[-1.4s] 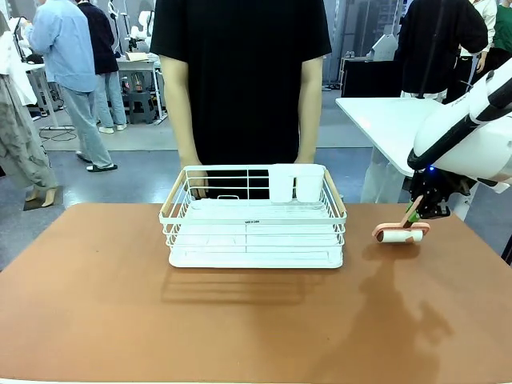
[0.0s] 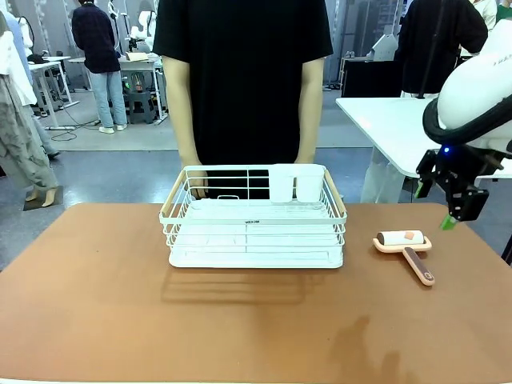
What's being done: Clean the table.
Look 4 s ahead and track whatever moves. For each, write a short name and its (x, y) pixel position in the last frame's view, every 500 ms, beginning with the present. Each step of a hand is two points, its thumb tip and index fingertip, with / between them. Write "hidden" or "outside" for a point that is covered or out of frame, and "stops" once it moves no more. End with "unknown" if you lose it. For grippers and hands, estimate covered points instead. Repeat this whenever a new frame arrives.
human hand on the left: (206, 190)/(203, 199) (206, 190)/(203, 199) (207, 190)/(203, 199) (205, 191)/(202, 199) (194, 192)/(191, 200) (183, 193)/(180, 201) (175, 192)/(172, 200) stops
human hand on the right: (294, 190)/(297, 199) (294, 190)/(297, 199) (294, 190)/(297, 199) (295, 190)/(299, 199) (300, 190)/(304, 200) (305, 190)/(309, 200) (323, 189)/(326, 199) (337, 187)/(338, 198) (322, 187)/(326, 197)

